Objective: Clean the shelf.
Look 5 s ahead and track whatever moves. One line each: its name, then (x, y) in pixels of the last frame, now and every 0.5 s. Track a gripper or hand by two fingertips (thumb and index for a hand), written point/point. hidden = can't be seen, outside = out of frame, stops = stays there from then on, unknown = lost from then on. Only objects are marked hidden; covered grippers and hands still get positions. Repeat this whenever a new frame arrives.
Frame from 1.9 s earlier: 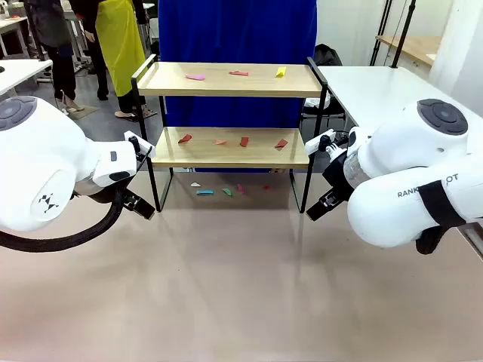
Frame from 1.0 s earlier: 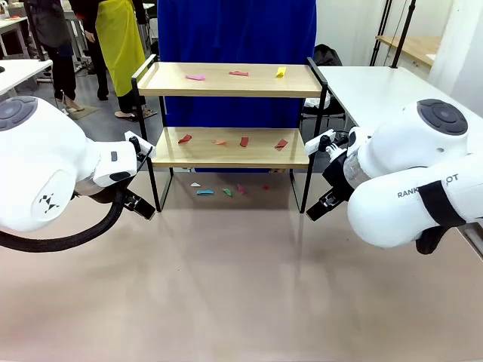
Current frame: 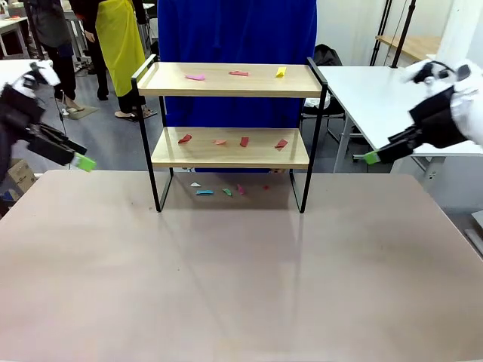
robot's left gripper: (92, 168)/(85, 154) (76, 168)/(80, 151) (71, 167)/(74, 150) (57, 152)/(65, 134) (44, 137)/(58, 117) (35, 133)/(50, 114) (38, 137)/(54, 118) stops
robot's right gripper: (387, 145)/(363, 160) (400, 145)/(387, 163) (401, 143)/(385, 161) (429, 127)/(420, 144) (427, 121)/(425, 135) (432, 113)/(430, 126) (426, 120)/(426, 133) stops

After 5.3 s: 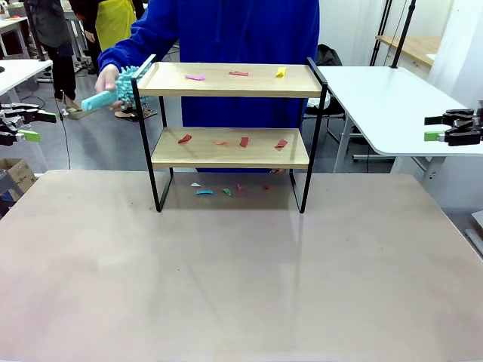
turquoise microfiber duster: (119, 88) (125, 97) (128, 97) (127, 95) (121, 90) (118, 91) stops
hand on the left: (110, 90)/(113, 106) (112, 101)/(116, 117) (117, 100)/(120, 116) (115, 100)/(119, 116) (108, 99)/(113, 115) (104, 99)/(109, 115) (103, 100)/(108, 116) stops
robot's left gripper: (40, 139)/(55, 121) (40, 139)/(55, 121) (40, 139)/(55, 121) (39, 138)/(55, 120) (33, 83)/(42, 73) (65, 73)/(51, 63) (79, 90)/(61, 82) (79, 95)/(54, 83) (97, 108)/(67, 96) (103, 126)/(72, 116) (101, 128)/(79, 121)

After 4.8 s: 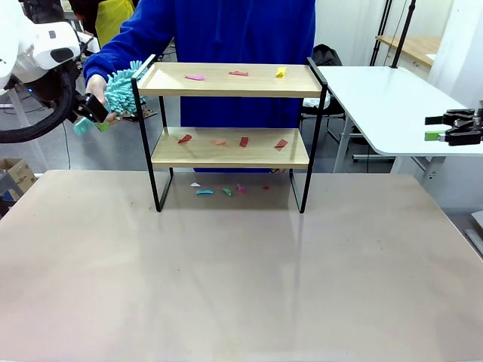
turquoise microfiber duster: (115, 94) (116, 94) (117, 99) (117, 99) (121, 104) (106, 113) (41, 141) (48, 171) (55, 202) (60, 226) (60, 226)
robot's left gripper: (95, 128)/(87, 125) (91, 126)/(90, 126) (91, 127)/(86, 125) (91, 126)/(86, 125) (92, 127)/(87, 126) (60, 130)/(56, 128) outside outside outside stops

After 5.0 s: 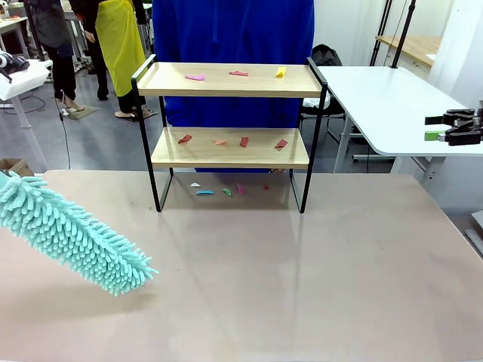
turquoise microfiber duster: (60, 226) (60, 226) (60, 226) (64, 224) (69, 222) (150, 156) (266, 39) (292, 20) (312, 15) (315, 18) (314, 38)
hand on the left: outside (222, 58)/(214, 64) (222, 58)/(214, 65) (222, 57)/(214, 65) (222, 56)/(214, 64) (221, 56)/(214, 64) (221, 58)/(215, 64) (220, 51)/(214, 54) outside outside outside
robot's left gripper: outside outside outside outside outside outside (151, 2)/(149, 6) (177, 1)/(173, 5) outside/(264, 4) (318, 25)/(310, 28) (319, 53)/(311, 55)

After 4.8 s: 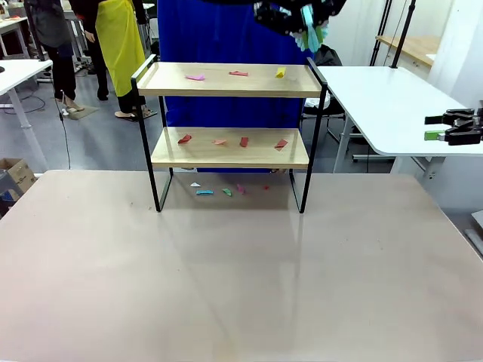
turquoise microfiber duster: (310, 27) (320, 54) (313, 65) (301, 72) (264, 70) (191, 63) (142, 47) (135, 41) (173, 27) (191, 38) (156, 147)
pink paper scrap: (195, 77) (195, 77) (195, 77) (195, 77) (195, 77) (195, 77) (147, 192) (146, 191) (146, 191) (146, 191) hidden
red paper scrap: (239, 73) (239, 73) (239, 73) (239, 73) (239, 73) hidden (111, 198) stops
yellow paper scrap: (281, 72) (281, 72) (281, 72) (281, 72) hidden hidden (171, 174) (172, 182) (174, 187) (174, 187) hidden
robot's left gripper: (317, 39)/(309, 42) (329, 71)/(321, 73) (316, 88)/(309, 89) (317, 90)/(310, 92) (273, 84)/(266, 85) (182, 97)/(175, 97) (120, 73)/(112, 73) (121, 69)/(114, 69) (138, 42)/(131, 42) (108, 54)/(104, 53) (36, 124)/(36, 120)

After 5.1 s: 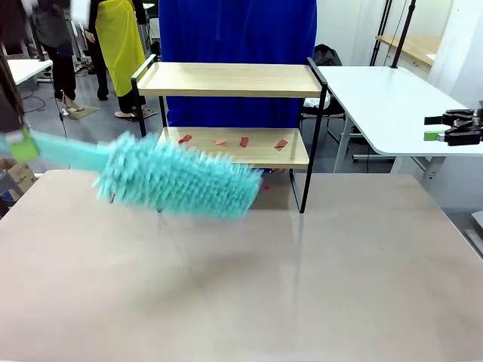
turquoise microfiber duster: (147, 173) (131, 209) (120, 229) (119, 227) (119, 227) (119, 227) (119, 227) (119, 227) (122, 226) (149, 210) (191, 185)
hand on the right: outside outside outside outside (244, 121)/(246, 127) (235, 122)/(237, 129) (226, 123)/(228, 131) (223, 123)/(226, 132) (223, 123)/(226, 132) (227, 110)/(230, 118) (234, 89)/(238, 95)
robot's left gripper: (31, 147)/(31, 143) (23, 199)/(24, 194) (23, 198)/(24, 193) (23, 198)/(24, 193) (23, 198)/(24, 193) (23, 198)/(24, 193) (23, 198)/(24, 193) (23, 198)/(24, 193) (23, 198)/(24, 193) (65, 193)/(65, 189) (143, 163)/(140, 162)

